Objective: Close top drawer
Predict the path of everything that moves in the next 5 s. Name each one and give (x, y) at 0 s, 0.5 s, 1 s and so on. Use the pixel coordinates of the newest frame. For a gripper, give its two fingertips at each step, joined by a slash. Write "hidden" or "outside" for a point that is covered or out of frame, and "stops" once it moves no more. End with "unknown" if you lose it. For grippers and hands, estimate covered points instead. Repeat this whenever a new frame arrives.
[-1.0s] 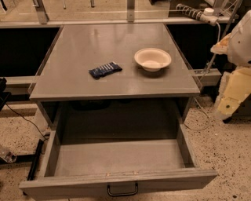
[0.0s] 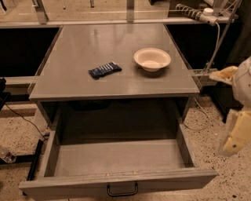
gray drawer with black handle: (119, 148) (119, 148) (119, 148) (119, 148) (119, 148) (119, 148) (119, 148) (119, 148) (119, 148) (119, 142) (118, 127)
robot gripper with yellow fingers: (210, 76)/(223, 154) (204, 114)/(212, 164) (198, 147)/(202, 160) (191, 162)/(193, 171) (184, 177)/(185, 182) (174, 183)/(175, 188) (165, 190)/(166, 195) (165, 189)/(166, 195) (165, 189)/(166, 195) (164, 174)/(169, 199) (163, 149)/(161, 199)

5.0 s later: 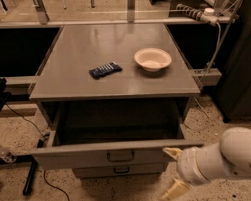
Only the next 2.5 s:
gray drawer with black handle: (118, 127) (118, 117) (118, 114) (118, 108) (118, 104) (118, 102)
robot gripper with yellow fingers: (163, 149)/(161, 199) (155, 146)/(153, 167) (151, 137)/(152, 140) (153, 125)/(151, 145) (156, 119)/(153, 154) (157, 116)/(154, 159)

